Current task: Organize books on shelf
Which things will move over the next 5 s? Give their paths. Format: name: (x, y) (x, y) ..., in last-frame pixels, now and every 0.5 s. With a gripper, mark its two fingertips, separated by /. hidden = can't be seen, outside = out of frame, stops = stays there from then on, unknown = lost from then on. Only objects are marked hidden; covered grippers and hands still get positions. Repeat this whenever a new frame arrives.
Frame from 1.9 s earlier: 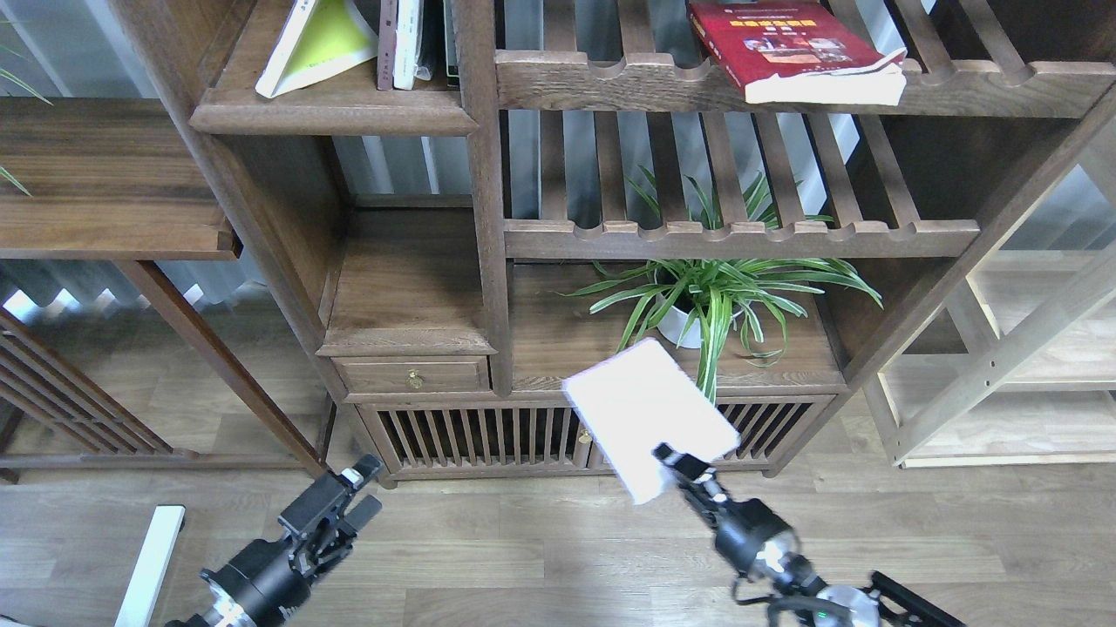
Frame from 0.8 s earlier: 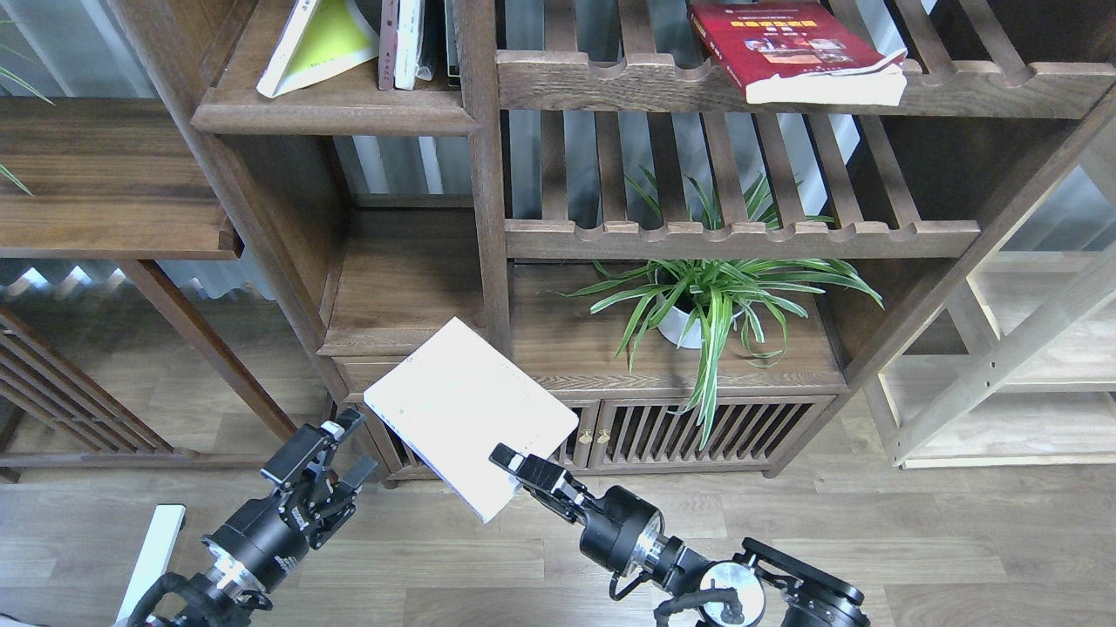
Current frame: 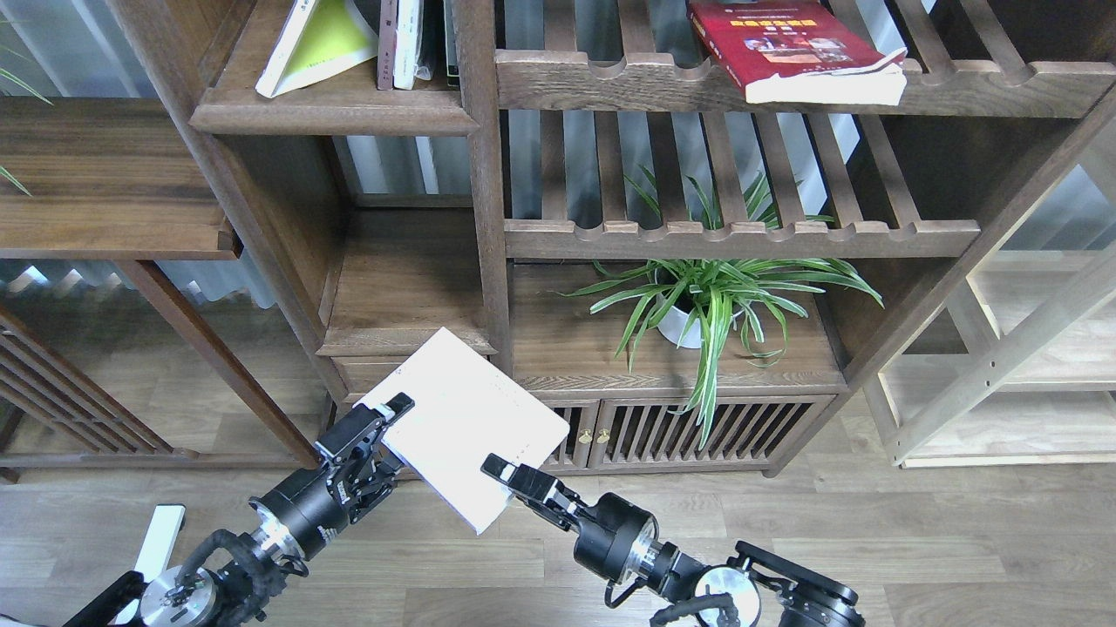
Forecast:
white lavender book: (460, 428) (460, 427) (457, 423) (443, 413) (327, 308) (210, 202) (150, 104) (127, 27) (147, 19) (216, 20) (260, 22)
robot's left gripper: (403, 403)/(450, 443) (443, 422)/(464, 443) (456, 430)/(457, 432) (443, 422)/(444, 423) (411, 375)/(412, 376) (263, 257)/(264, 259) (97, 82)/(99, 85) outside outside outside outside
robot's right gripper: (495, 462)/(493, 465) (494, 461)/(492, 464) (494, 459)/(492, 462) (571, 423)/(526, 479) (702, 466)/(650, 501) (710, 456)/(658, 489) (709, 451)/(657, 484) (706, 445)/(653, 479) (701, 439)/(649, 473) stops

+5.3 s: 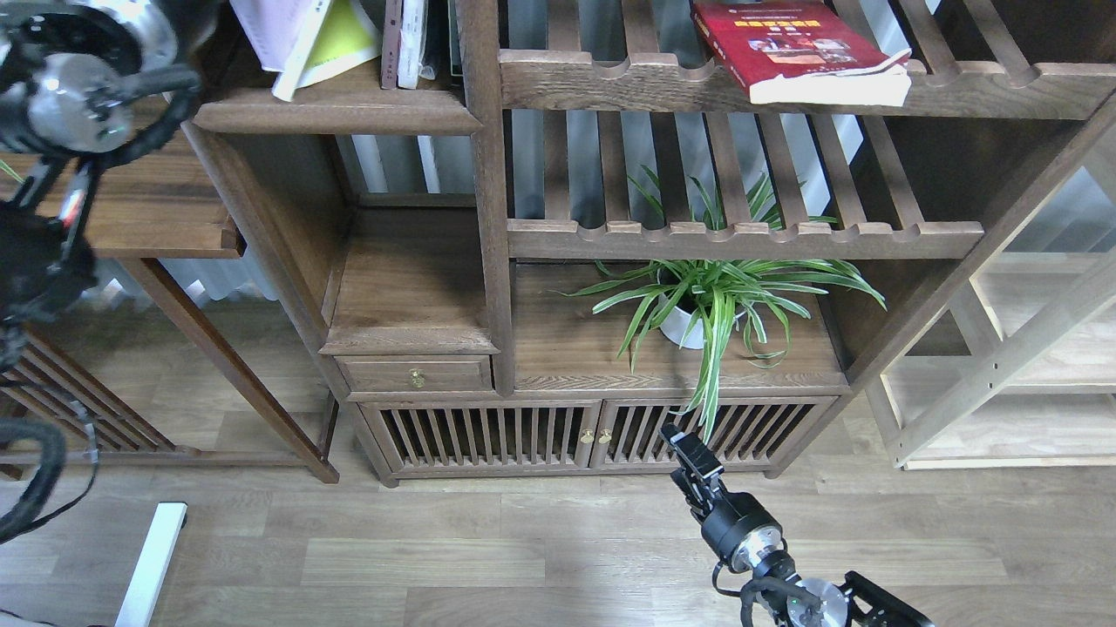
white lavender book: (277, 23) (315, 34) (323, 40) (329, 40) stops
yellow-green book with white spine: (328, 40) (356, 44) (363, 47) stops
robot's left gripper: outside outside/(313, 1) outside outside outside outside/(273, 32) (240, 41)/(320, 145) (267, 292)/(341, 341) (313, 364)/(375, 408) (318, 374)/(377, 418) (320, 384)/(379, 428)
robot's right gripper: (702, 440)/(648, 472) (703, 445)/(649, 476) (704, 449)/(650, 480) (705, 454)/(651, 485) (712, 452)/(657, 479) (713, 453)/(657, 480) (681, 408)/(625, 437) (676, 305)/(613, 335) (788, 187)/(714, 220) (781, 148)/(704, 188) (788, 119)/(710, 164)

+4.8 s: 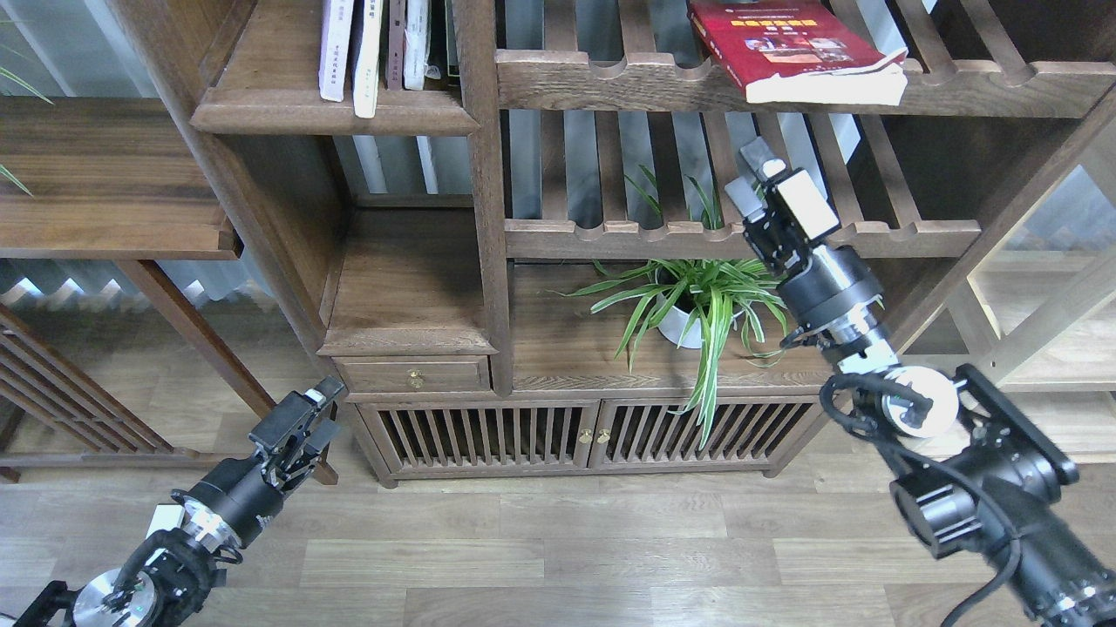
red book: (793, 40) (793, 40) (793, 39) (792, 39) (802, 31) (810, 15) (922, 16) (940, 64) (926, 63) (937, 55) (954, 84)
robot's right gripper: (773, 146)/(697, 189) (803, 100)/(722, 145) (828, 74)/(745, 118) (850, 43)/(763, 84) (840, 32)/(813, 43) (859, 26)/(855, 27) (976, 42)/(972, 43) (994, 120)/(958, 126) (962, 95)/(909, 109) (927, 88)/(923, 89) (954, 115)/(950, 116)

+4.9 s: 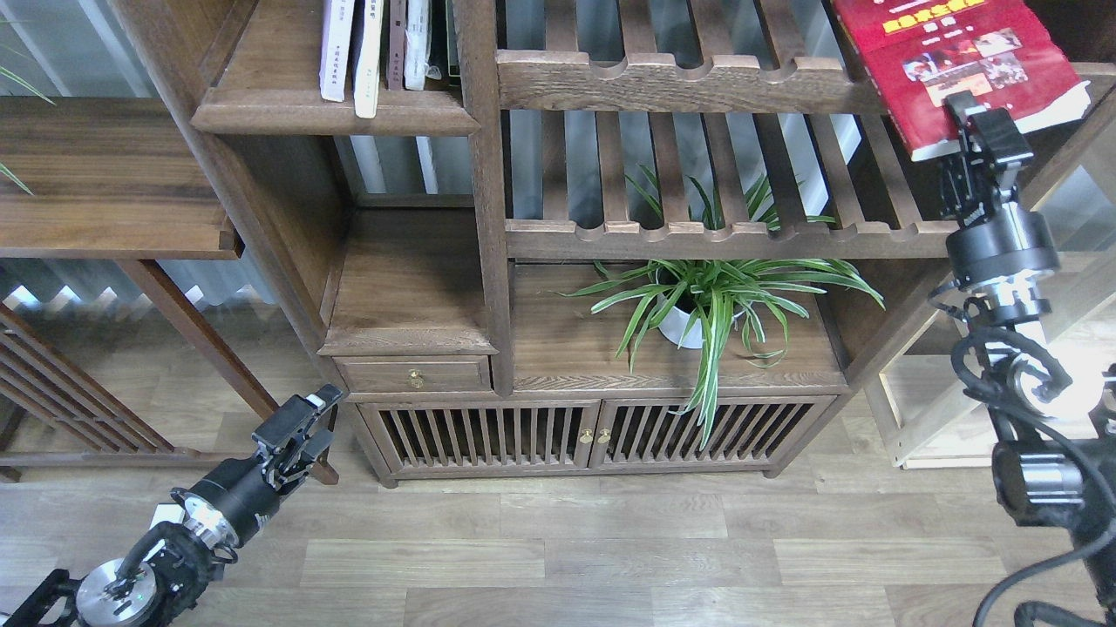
red book: (957, 61) (928, 274) (806, 385) (616, 379) (573, 391) (540, 408) (521, 427) (515, 433) (514, 434) (514, 437) (503, 429)
robot's left gripper: (317, 392)/(373, 435) (314, 399)/(369, 441) (355, 415)/(408, 459) (421, 435)/(473, 478) (438, 425)/(490, 468) (442, 423)/(494, 466) (451, 401)/(504, 443) (470, 406)/(518, 448) (496, 431)/(502, 436) (504, 446)/(506, 447) (507, 448)/(507, 449)
robot's right gripper: (950, 104)/(947, 104) (937, 312)/(934, 312) (833, 425)/(830, 426) (625, 402)/(622, 404) (598, 418)/(595, 420) (565, 436)/(562, 439) (547, 455)/(542, 459) (545, 460)/(540, 464) (546, 459)/(541, 463) (547, 457)/(541, 463) (569, 456)/(541, 481)

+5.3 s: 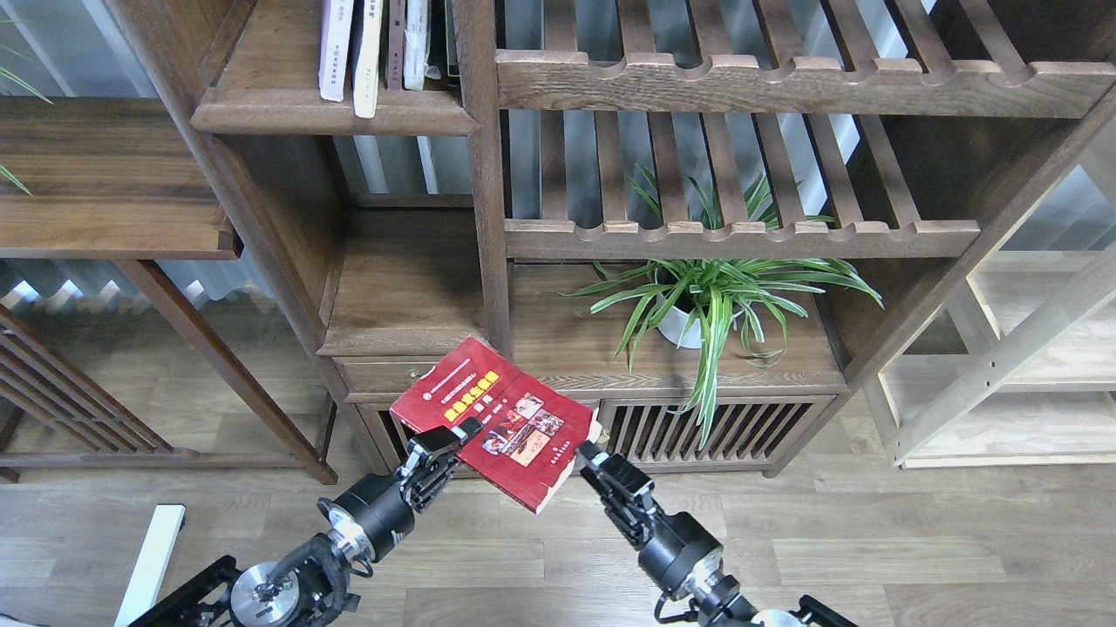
red book: (495, 423) (440, 374) (368, 323) (265, 250) (204, 188) (188, 112) (199, 65) (215, 29) (242, 17) (274, 17) (300, 26)
robot's left gripper: (488, 433)/(489, 433) (449, 384)/(449, 384) (351, 331)/(352, 332) (263, 278)/(264, 280) (213, 231)/(214, 233) (197, 134)/(199, 136) (157, 46)/(160, 50) outside outside outside outside
robot's right gripper: (600, 449)/(565, 476) (665, 431)/(624, 453) (678, 416)/(634, 438) (681, 411)/(636, 433) (684, 410)/(639, 431) (682, 408)/(638, 429) (685, 405)/(640, 426) (688, 404)/(639, 427) (706, 399)/(647, 423) stops

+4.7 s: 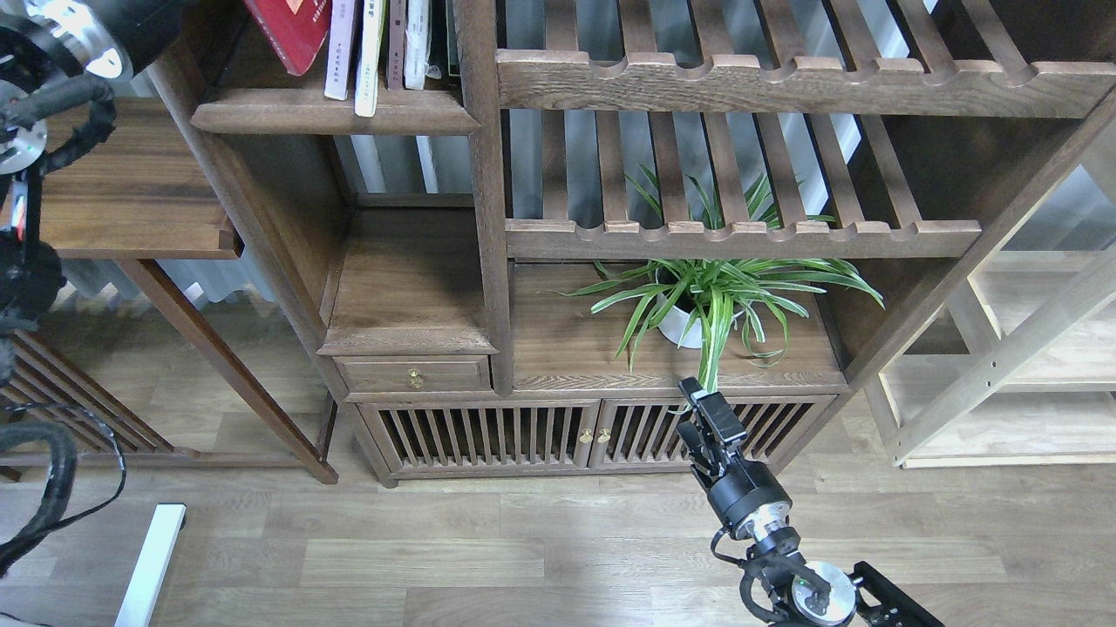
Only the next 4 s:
white lavender book: (342, 42) (347, 42) (371, 42) stops
red book: (291, 21) (309, 31) (340, 31) (330, 42) stops
yellow-green book with white spine: (370, 49) (373, 49) (392, 49) stops
robot's left gripper: outside outside outside outside outside outside outside (277, 51)/(347, 146) (387, 243)/(453, 311)
robot's right gripper: (714, 397)/(653, 420) (714, 398)/(654, 421) (714, 400)/(654, 422) (714, 399)/(654, 422) (714, 400)/(654, 423) (712, 400)/(652, 422) (694, 389)/(634, 414) (681, 367)/(619, 394) (679, 323)/(614, 352)

